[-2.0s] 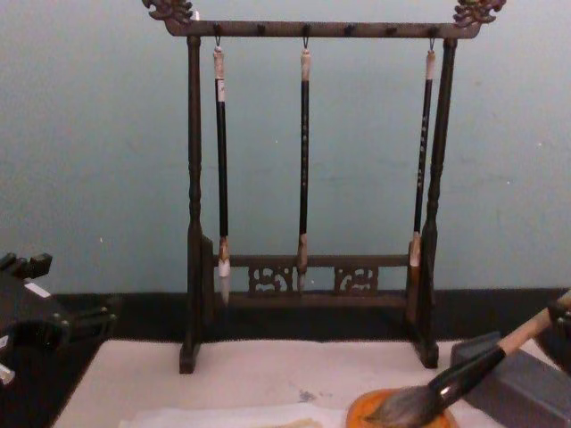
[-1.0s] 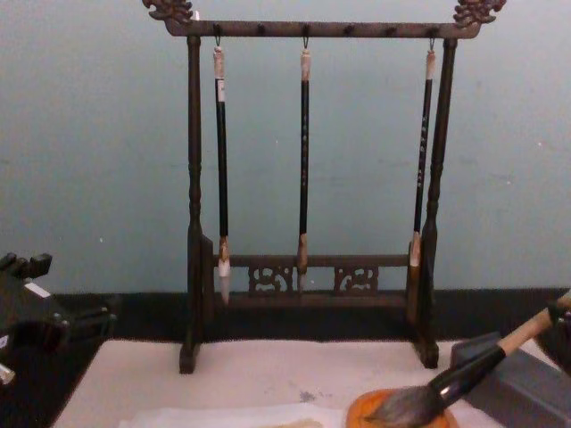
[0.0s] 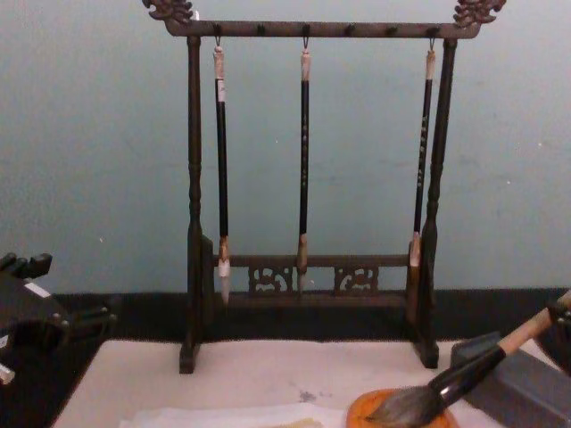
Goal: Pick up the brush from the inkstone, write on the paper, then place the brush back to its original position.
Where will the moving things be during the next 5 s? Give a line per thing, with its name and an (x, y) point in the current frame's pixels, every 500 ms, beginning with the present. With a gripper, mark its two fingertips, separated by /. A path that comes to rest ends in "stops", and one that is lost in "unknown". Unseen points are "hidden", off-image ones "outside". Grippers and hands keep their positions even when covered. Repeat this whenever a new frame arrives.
right gripper: (552, 311)/(569, 278) (553, 305)/(569, 279) (553, 299)/(569, 281) (553, 293)/(569, 282) (561, 302)/(552, 283) (569, 310)/(534, 284) (564, 308)/(513, 280) (560, 309)/(511, 281) (558, 311)/(509, 284) (558, 313)/(511, 288) (551, 313)/(519, 294)

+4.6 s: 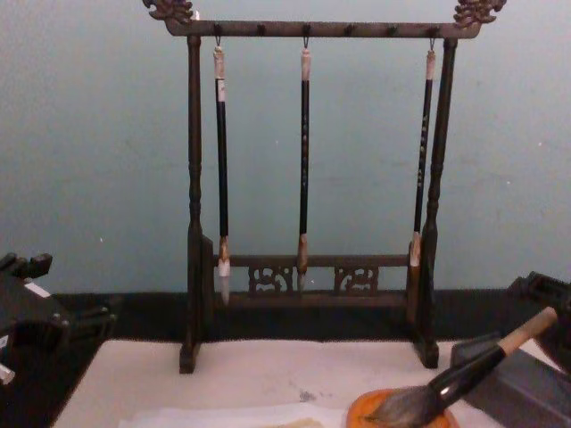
large wooden-handled calligraphy brush: (492, 354) (492, 354) (492, 353) (492, 353) (487, 314) (453, 292) (412, 275) (371, 258) (357, 271) (343, 281) (330, 297)
right gripper: (558, 314)/(512, 289) (549, 312)/(520, 296) (541, 311)/(528, 303) (539, 309)/(530, 303) (525, 258)/(515, 254) (480, 228)/(475, 226) (426, 204)/(430, 202) (372, 180)/(384, 179) (347, 196)/(363, 191) (327, 210)/(345, 202) (309, 227)/(328, 218)

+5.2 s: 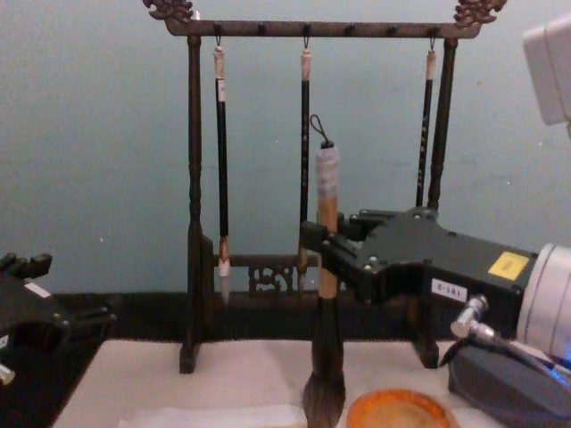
large wooden-handled calligraphy brush: (327, 304) (329, 317) (341, 330) (358, 305) (374, 280) (412, 252) (455, 259) (478, 295) (486, 322) (486, 334) (485, 340)
right gripper: (303, 234)/(324, 225) (302, 248)/(323, 236) (318, 262)/(339, 249) (338, 235)/(358, 222) (359, 208)/(378, 196) (414, 176)/(429, 172) (476, 188)/(487, 188) (508, 235)/(519, 236) (518, 266)/(529, 269) (519, 280)/(530, 282) (519, 287)/(529, 289)

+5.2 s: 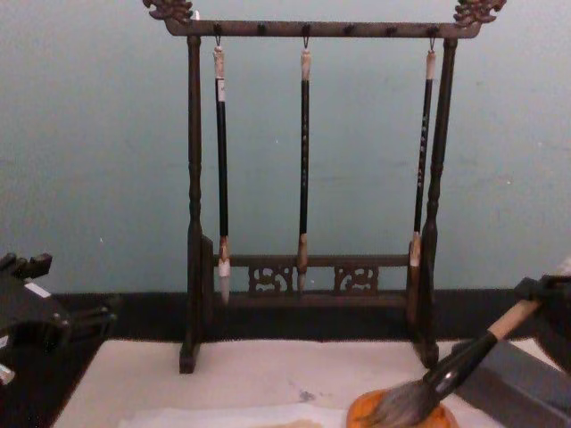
right gripper: (519, 289)/(529, 292) (514, 281)/(541, 290) (507, 268)/(562, 300) (523, 273)/(565, 298) (539, 278)/(568, 296) (546, 286)/(569, 295) (520, 309)/(564, 298) (495, 332)/(559, 301) (484, 341)/(557, 302) stops

